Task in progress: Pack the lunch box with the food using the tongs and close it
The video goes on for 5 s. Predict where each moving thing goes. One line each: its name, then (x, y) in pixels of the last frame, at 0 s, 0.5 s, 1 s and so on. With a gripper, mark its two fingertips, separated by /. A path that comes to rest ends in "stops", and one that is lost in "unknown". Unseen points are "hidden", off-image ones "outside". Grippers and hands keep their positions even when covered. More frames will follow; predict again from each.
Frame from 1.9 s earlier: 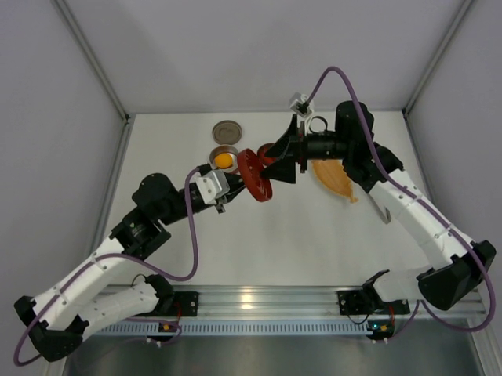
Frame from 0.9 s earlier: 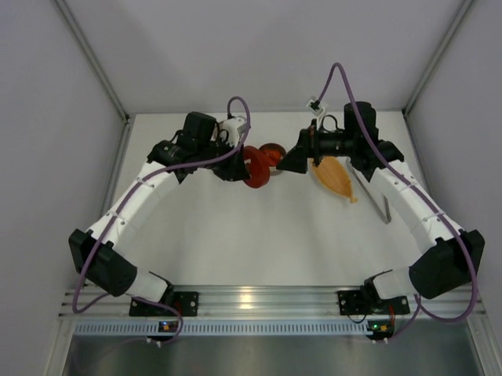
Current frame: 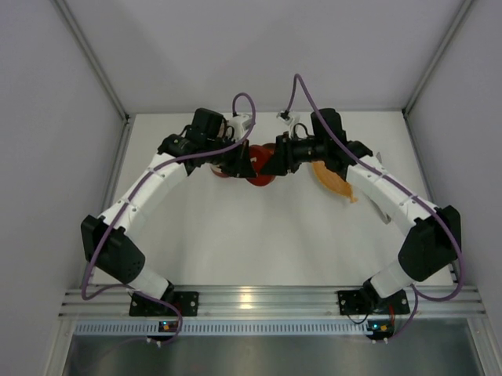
red round lid with handle: (259, 165) (258, 169) (259, 166) (258, 163) (258, 161) (257, 161) (252, 163) (227, 153) (225, 154) (225, 157) (224, 159)
robot's left gripper: (255, 175)/(256, 175) (246, 163)/(251, 164) (245, 159)/(254, 161) (239, 156)/(248, 158) (248, 159)/(256, 161) (252, 159)/(255, 159) (248, 160)/(248, 160) (225, 151)/(225, 151) (223, 150)/(224, 150) (223, 155)/(224, 155) (223, 155)/(224, 155)
robot's right gripper: (261, 171)/(264, 168) (261, 172)/(263, 172) (261, 168)/(263, 169) (263, 164)/(264, 165) (262, 162)/(263, 163) (262, 162)/(263, 164) (266, 158)/(273, 162) (304, 153)/(322, 154) (315, 160)/(337, 158) stops

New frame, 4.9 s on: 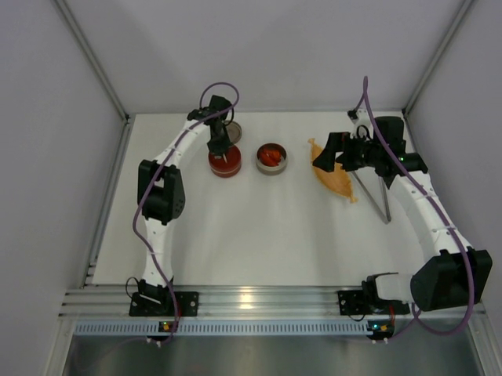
red round lid with handle: (224, 159) (224, 160) (226, 166) (223, 183) (220, 221) (224, 243) (229, 245) stops
red round lunch container: (225, 161) (225, 162) (227, 168) (223, 187) (221, 224) (225, 246) (230, 248) stops
robot's left gripper: (223, 155)/(224, 155) (223, 155)/(223, 155) (223, 161)/(224, 161) (223, 180)/(223, 180) (217, 213)/(217, 214) (227, 253)/(226, 255) (233, 245)/(229, 255) (237, 236)/(235, 241) (246, 225)/(246, 225) (242, 235)/(240, 237) (242, 235)/(238, 239)

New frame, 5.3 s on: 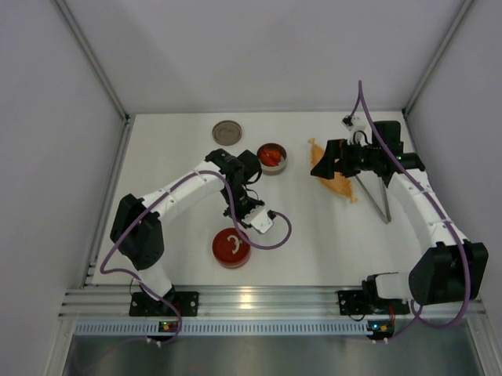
taupe round lid with handle: (227, 132) (227, 132) (227, 132) (227, 132) (227, 132) (227, 132) (227, 132) (226, 138) (227, 121) (232, 161) (237, 180)
robot's left gripper: (249, 227)/(247, 229) (249, 232)/(246, 234) (245, 237)/(236, 242) (239, 239)/(227, 247) (245, 199)/(244, 202) (208, 130)/(214, 130) (208, 132)/(216, 131) (211, 138)/(211, 138) (214, 115)/(214, 115) (233, 156)/(233, 156) (235, 170)/(235, 170)
robot's right gripper: (312, 172)/(330, 168) (312, 172)/(330, 169) (312, 172)/(331, 169) (312, 172)/(330, 169) (312, 172)/(331, 169) (311, 173)/(331, 171) (312, 174)/(331, 171) (311, 169)/(331, 167) (306, 163)/(322, 159) (297, 164)/(307, 148) (281, 162)/(292, 136)

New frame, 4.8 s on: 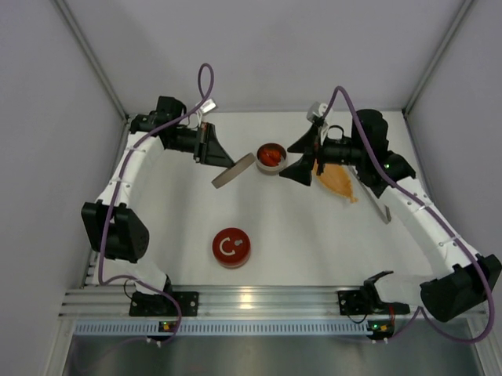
taupe round lid with handle: (234, 171) (244, 196) (249, 209) (249, 218) (268, 178) (282, 153) (279, 152) (279, 156) (279, 159) stops
robot's left gripper: (236, 165)/(236, 165) (240, 187)/(240, 187) (253, 208)/(253, 208) (254, 215)/(254, 215) (235, 176)/(237, 180) (233, 166)/(235, 203) (265, 171)/(264, 206) (273, 155)/(274, 191) (278, 149)/(279, 185) (281, 158)/(280, 179) (276, 179)/(273, 201)
robot's right gripper: (280, 172)/(288, 150) (292, 170)/(299, 134) (271, 229)/(258, 191) (262, 217)/(259, 209) (278, 191)/(278, 185) (291, 166)/(294, 162) (284, 166)/(287, 162) (284, 173)/(286, 169) (283, 176)/(285, 173) (284, 177)/(286, 174) (288, 171)/(290, 167)

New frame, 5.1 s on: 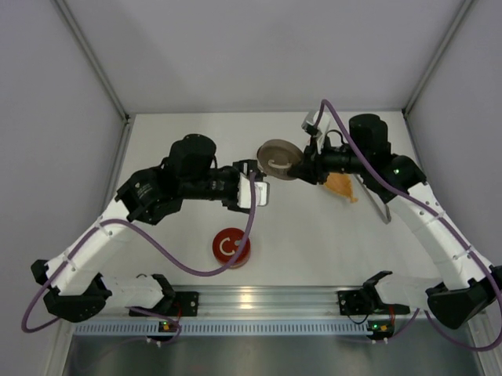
taupe round lid with handle: (280, 160) (282, 164) (283, 170) (283, 172) (277, 167) (273, 165) stops
robot's left gripper: (266, 176)/(265, 198) (256, 145)/(260, 166) (266, 151)/(267, 172) (269, 168)/(269, 176) (258, 156)/(260, 162) (258, 165)/(260, 169) (260, 169)/(262, 173) stops
robot's right gripper: (288, 171)/(290, 167) (289, 175)/(290, 170) (291, 181)/(291, 175) (289, 184)/(289, 178) (300, 179)/(308, 154) (294, 181)/(296, 158) (279, 183)/(277, 168) (274, 180)/(273, 175) (275, 173)/(274, 168) stops

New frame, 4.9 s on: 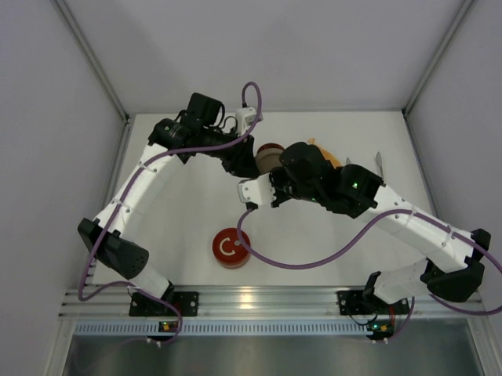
taupe round lid with handle: (272, 168) (273, 162) (277, 137) (273, 152) (270, 152) (274, 159) (281, 174) (291, 191) (292, 206) (288, 210) (293, 210)
taupe round lunch container: (271, 159) hidden (271, 159) (271, 159) (271, 159) (275, 165) (282, 178) (291, 194) (292, 209) (288, 212) (293, 213)
robot's left gripper: (259, 173)/(262, 176) (249, 164)/(260, 179) (198, 145)/(209, 149) (202, 163)/(212, 167) (204, 170)/(213, 174) (204, 170)/(213, 174) (202, 169)/(212, 175) (199, 171)/(211, 177) (186, 174)/(205, 174) stops
robot's right gripper: (273, 174)/(273, 171) (277, 165)/(277, 164) (280, 134)/(280, 133) (275, 153)/(275, 153) (270, 147)/(270, 146) (271, 151)/(271, 151) (279, 167)/(279, 166) (291, 189)/(291, 189) (296, 205)/(296, 205) (277, 207)/(290, 207) (277, 211)/(298, 206)

